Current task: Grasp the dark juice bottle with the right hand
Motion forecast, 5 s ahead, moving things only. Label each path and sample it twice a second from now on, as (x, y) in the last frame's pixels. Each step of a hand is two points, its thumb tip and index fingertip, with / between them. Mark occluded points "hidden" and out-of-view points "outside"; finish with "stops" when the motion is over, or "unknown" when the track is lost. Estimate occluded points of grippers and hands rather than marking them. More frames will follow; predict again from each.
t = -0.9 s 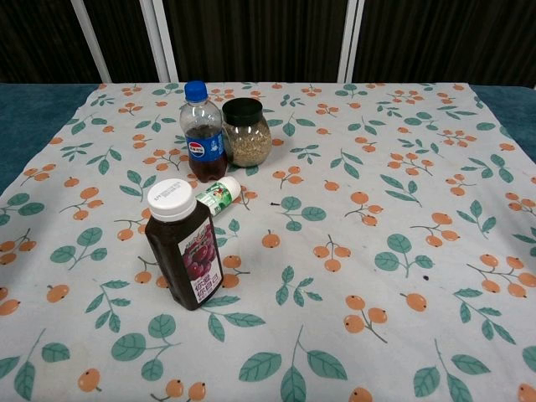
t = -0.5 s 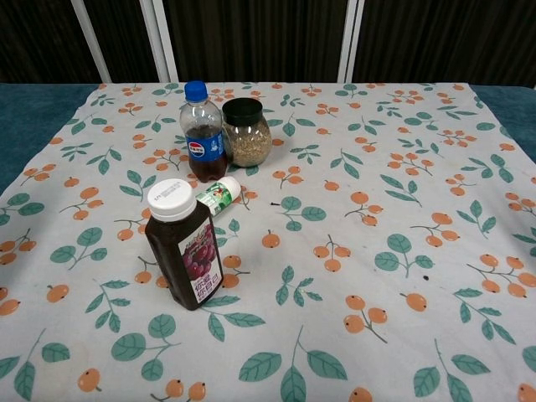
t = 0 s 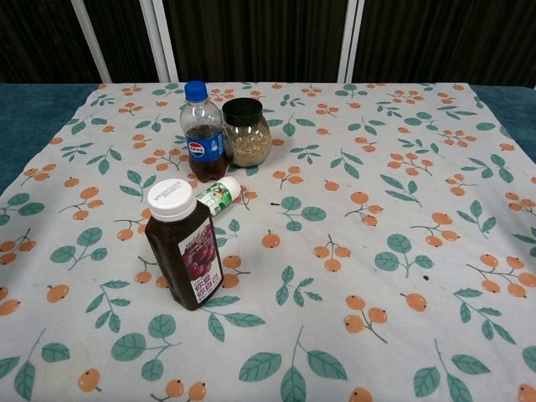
dark juice bottle with white cap: (185, 247) (185, 247) (185, 247) (185, 247) (185, 247) (185, 247) (185, 247) (185, 247) (186, 246) (190, 241) (254, 165)
right robot hand: outside outside (423, 284)/(353, 172) (369, 285)/(309, 179) (298, 291)/(254, 188) (249, 295)/(220, 194) (216, 292)/(195, 200) (195, 283)/(180, 206) (184, 278)/(172, 209) (185, 271)/(179, 209) (246, 193)/(244, 136)

